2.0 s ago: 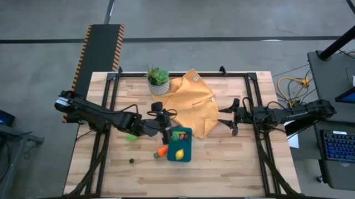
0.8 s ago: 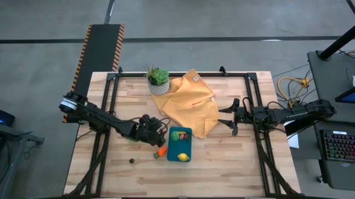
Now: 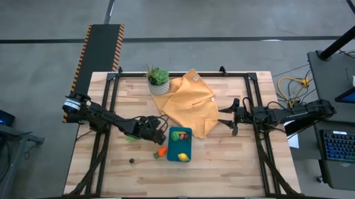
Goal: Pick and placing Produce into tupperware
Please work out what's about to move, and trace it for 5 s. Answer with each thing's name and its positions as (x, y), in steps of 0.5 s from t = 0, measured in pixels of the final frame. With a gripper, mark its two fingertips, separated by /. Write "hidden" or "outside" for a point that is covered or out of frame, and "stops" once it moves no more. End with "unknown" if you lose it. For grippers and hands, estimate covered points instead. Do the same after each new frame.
robot's left gripper: (158, 127)/(164, 132) (158, 128)/(164, 133) (158, 128)/(164, 133) (158, 128)/(164, 133) (160, 129)/(163, 132) (164, 129)/(164, 129) (166, 123)/(166, 123) (174, 127)/(174, 127) (183, 136)/(183, 136) (183, 138)/(183, 138) (181, 143)/(181, 143)

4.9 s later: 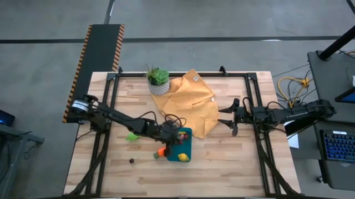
yellow lemon: (183, 157) (182, 154) (180, 151) (178, 151) (181, 151) stops
robot's left gripper: (181, 142)/(181, 143) (175, 144)/(175, 144) (176, 143)/(176, 144) (176, 143)/(177, 145) (181, 138)/(182, 143) (176, 125)/(176, 132) (158, 121)/(158, 127) (145, 119)/(145, 124) (137, 114)/(141, 123) (131, 127)/(137, 136) (129, 131)/(135, 140)

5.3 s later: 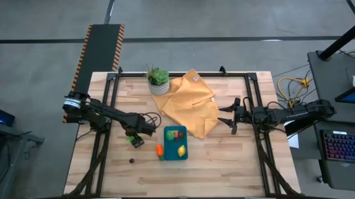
light green oval fruit: (132, 137) (132, 136) (132, 136) hidden hidden (162, 132) (168, 134) (175, 137) (176, 139) (175, 140) (174, 141)
robot's left gripper: (129, 131)/(134, 140) (129, 131)/(134, 140) (130, 133)/(132, 138) (130, 132)/(133, 138) (139, 130)/(141, 136) (158, 130)/(159, 137) (169, 132)/(170, 139) (178, 135)/(178, 142) (177, 137)/(177, 144) (177, 137)/(177, 144) (175, 140)/(175, 147)

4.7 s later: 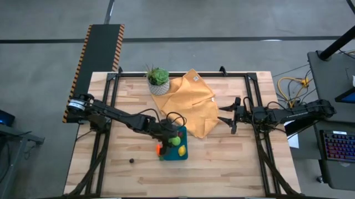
robot's left gripper: (176, 139)/(176, 146) (174, 140)/(174, 147) (175, 140)/(175, 147) (176, 141)/(176, 148) (177, 141)/(176, 149) (179, 139)/(178, 148) (177, 135)/(174, 146) (179, 127)/(175, 139) (176, 100)/(180, 112) (162, 114)/(163, 126) (140, 132)/(141, 142)

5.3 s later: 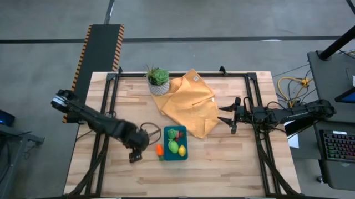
dark blackberry: (131, 161) hidden hidden hidden hidden hidden hidden hidden hidden (175, 136) (177, 137)
robot's left gripper: (136, 144)/(138, 154) (129, 155)/(132, 165) (129, 157)/(132, 167) (129, 156)/(132, 167) (131, 159)/(132, 166) (132, 161)/(132, 164) (135, 159)/(136, 163) (145, 152)/(146, 155) (162, 145)/(162, 149) (174, 136)/(174, 139) (179, 137)/(179, 141)

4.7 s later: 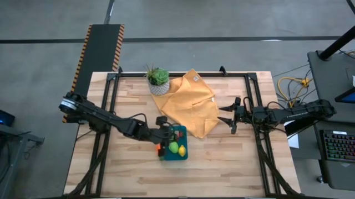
robot's left gripper: (176, 135)/(176, 139) (179, 138)/(179, 142) (180, 139)/(180, 143) (180, 139)/(180, 145) (179, 135)/(177, 143) (160, 139)/(156, 146) (159, 144)/(153, 150) (160, 143)/(152, 149) (163, 149)/(153, 153) (165, 149)/(155, 153) (166, 151)/(156, 153)

